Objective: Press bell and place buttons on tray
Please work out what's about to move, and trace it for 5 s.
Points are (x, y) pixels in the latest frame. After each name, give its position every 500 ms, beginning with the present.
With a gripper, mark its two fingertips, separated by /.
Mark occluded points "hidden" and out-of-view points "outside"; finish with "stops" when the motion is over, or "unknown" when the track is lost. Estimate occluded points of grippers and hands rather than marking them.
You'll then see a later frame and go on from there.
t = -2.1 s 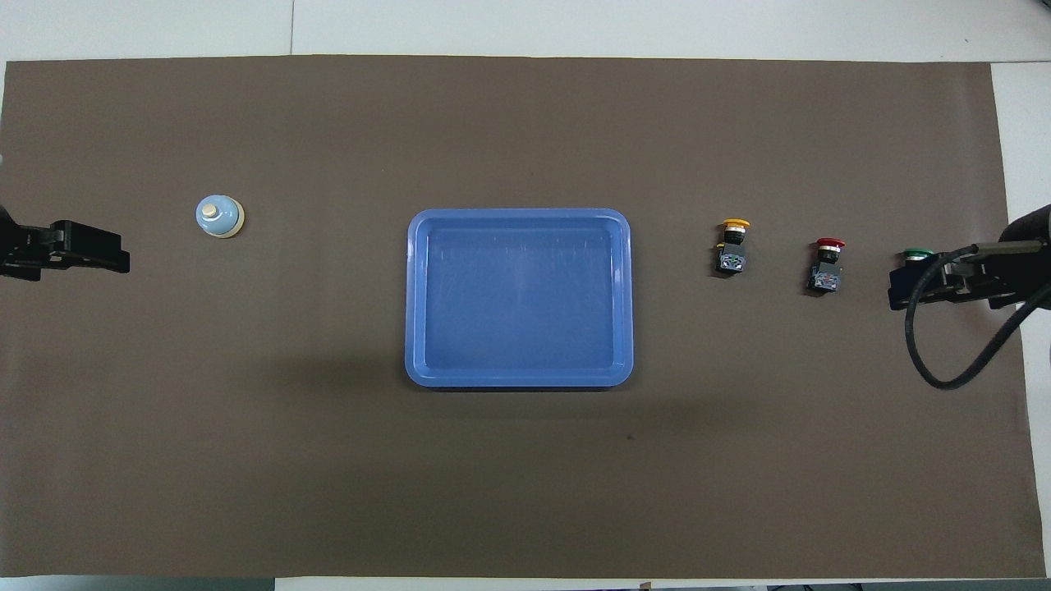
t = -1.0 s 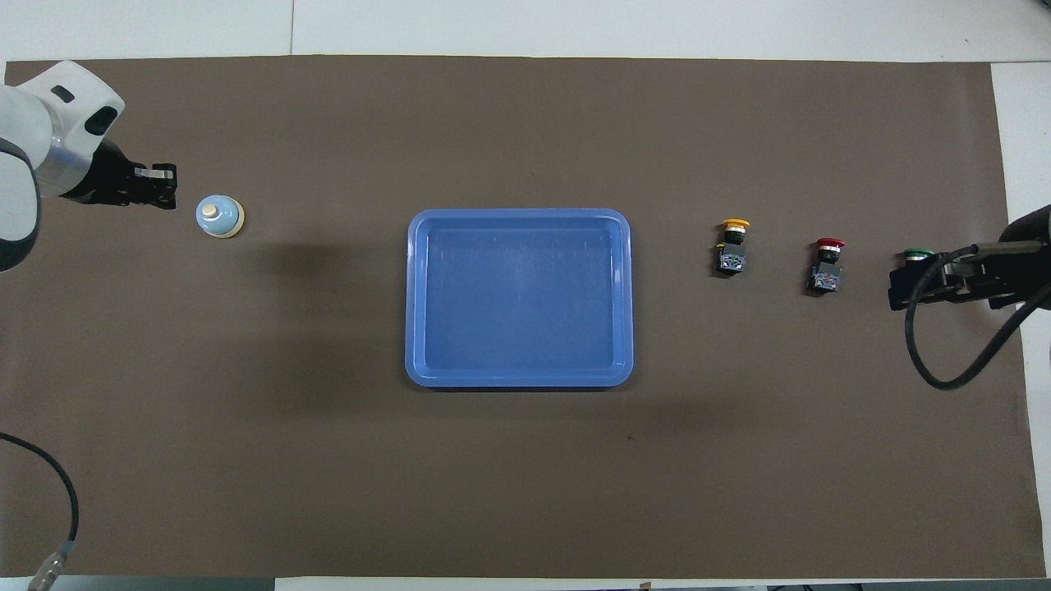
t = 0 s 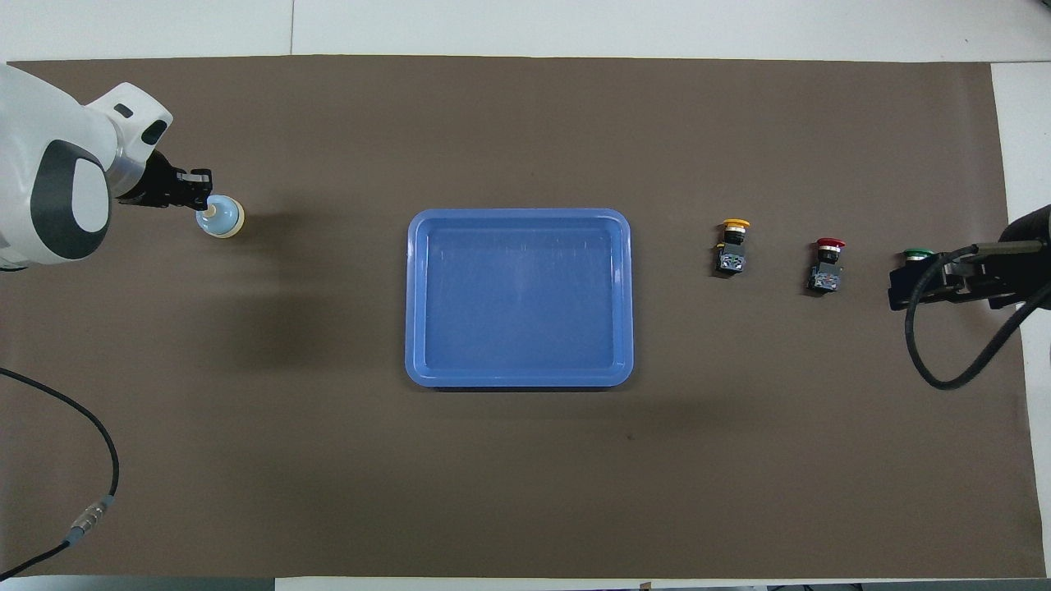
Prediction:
robot's left gripper: (200, 198)/(200, 198) (203, 203)/(202, 203) (198, 202)/(197, 202) (127, 210)/(114, 212) (96, 241)/(18, 255) (90, 251)/(6, 267) (96, 257)/(12, 272) (98, 267)/(14, 274) stops
robot's right gripper: (992, 296)/(898, 298) (992, 296)/(898, 298) (992, 296)/(898, 298) (992, 296)/(898, 298) (992, 296)/(898, 298) (992, 296)/(898, 298) (992, 296)/(898, 298) (997, 297)/(902, 297) (987, 279)/(894, 280) (893, 264)/(813, 259) (795, 254)/(731, 245)

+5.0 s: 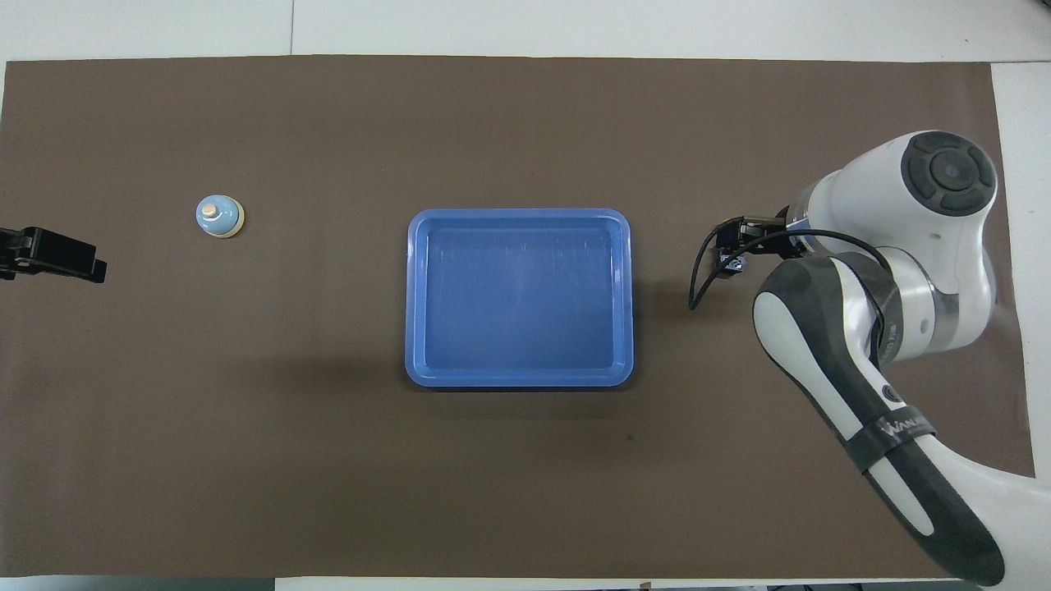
yellow push button: (732, 246) (732, 246) (732, 246) (728, 245) (720, 222) (645, 237) (577, 286) (580, 301) stops
robot's right gripper: (797, 253)/(732, 245) (762, 252)/(705, 242) (759, 248)/(705, 238) (740, 247)/(715, 242) (740, 237)/(713, 232) (666, 250)/(637, 246) (590, 294)/(563, 289) (595, 302)/(570, 297) (605, 305)/(562, 296) (675, 273)/(613, 254) (850, 228)/(783, 216)

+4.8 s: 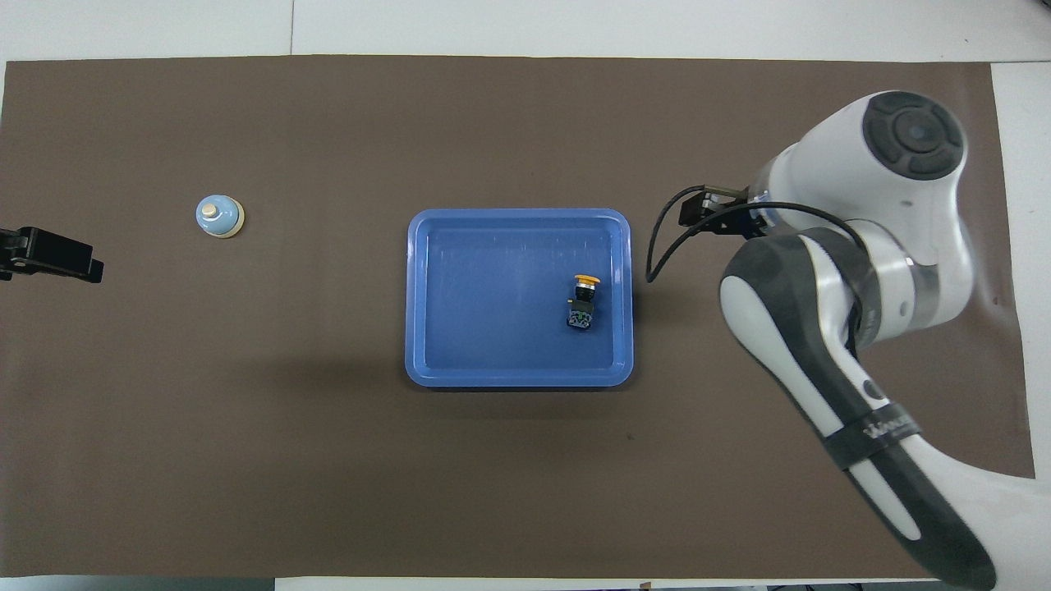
red push button: hidden (826, 266) (826, 266) (824, 266) (817, 260) (786, 242) (678, 226) (564, 279) (516, 305) stops
robot's right gripper: (761, 243)/(695, 227) (896, 226)/(830, 216) (858, 244)/(801, 231) (842, 261)/(795, 250) (827, 266)/(803, 261) (819, 243)/(792, 239) (687, 247)/(659, 241) (545, 299)/(519, 293) (534, 308)/(510, 302) (537, 309)/(512, 302) (573, 300)/(516, 281)

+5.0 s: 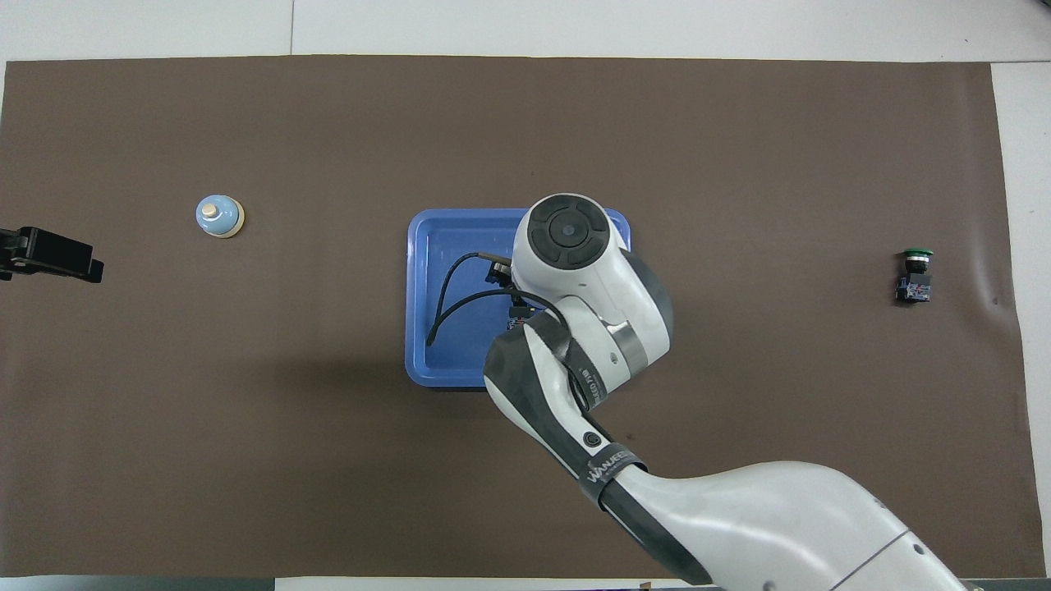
green push button: (915, 276) (915, 276) (915, 276) (915, 276) (915, 276) (914, 276) (909, 270) (852, 242) (663, 257) hidden hidden
robot's right gripper: (569, 303)/(513, 284) (764, 226)/(698, 206) (949, 233)/(883, 219) (952, 258)/(891, 247) (956, 273)/(897, 263) (942, 286)/(893, 280) (926, 285)/(901, 283) (875, 255)/(847, 253) (682, 265)/(653, 260) (542, 313)/(514, 307) (494, 312)/(469, 307)

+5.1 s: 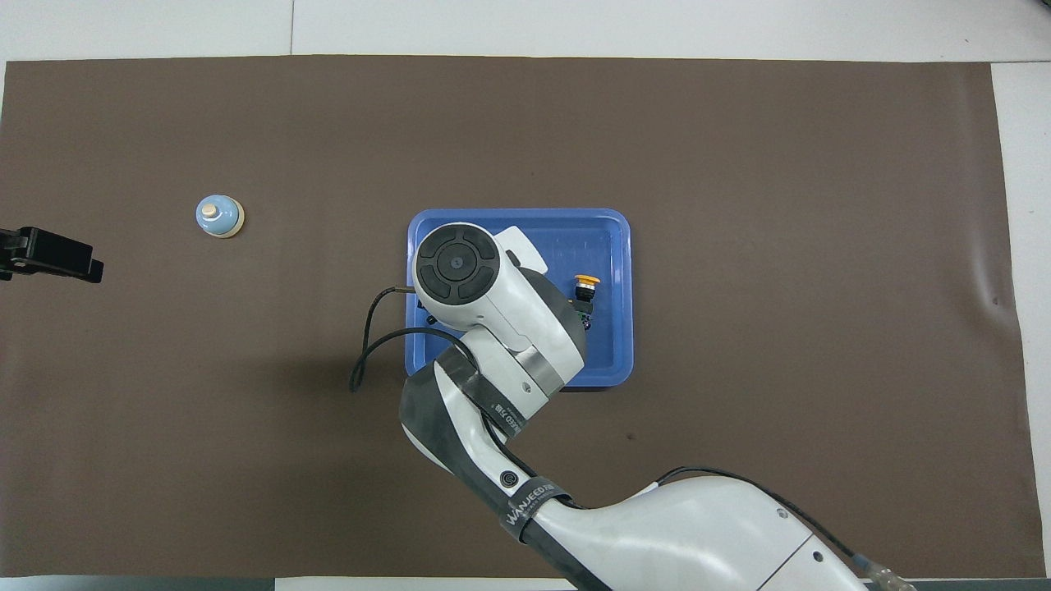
robot's left gripper: (94, 271)/(11, 271) (94, 271)/(11, 271) (94, 271)/(11, 271) (94, 271)/(11, 271) (94, 271)/(11, 271) (99, 267)/(16, 268) (93, 260)/(9, 267) (81, 230)/(44, 234) (147, 198)/(146, 198) (183, 198)/(182, 198) (202, 206)/(202, 206)
robot's right gripper: (493, 312)/(467, 308) (491, 327)/(466, 327) (498, 330)/(460, 329) (518, 316)/(455, 307) (663, 248)/(588, 233) (850, 210)/(768, 211) (952, 246)/(860, 251) (963, 275)/(871, 278) stops

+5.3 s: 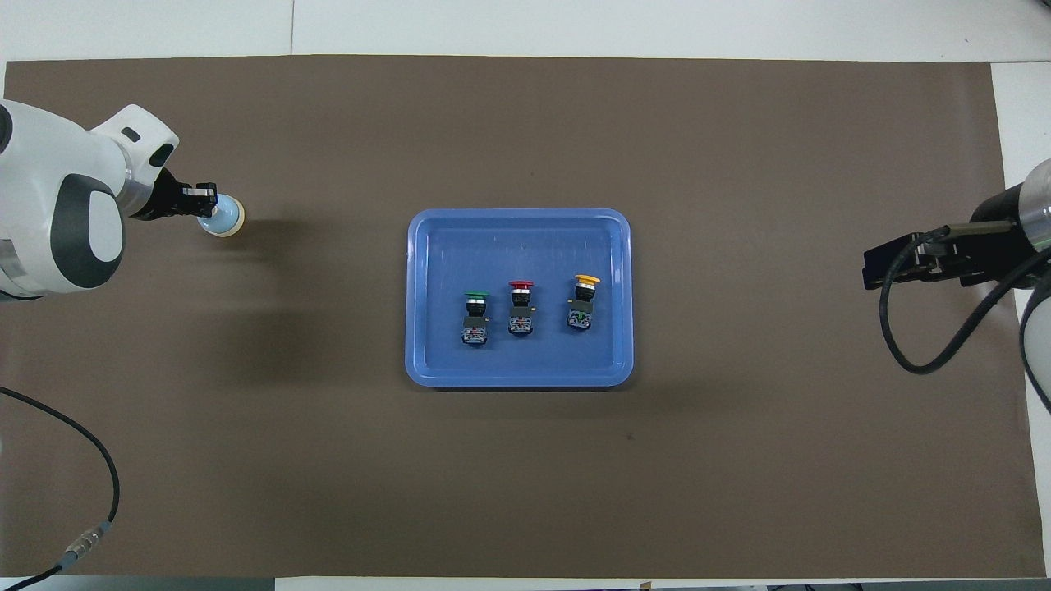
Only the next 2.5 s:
robot's left gripper: (205, 205)/(204, 206) (185, 204)/(185, 204) (93, 223)/(56, 228) (78, 252)/outside (84, 234)/outside (98, 241)/(13, 253)

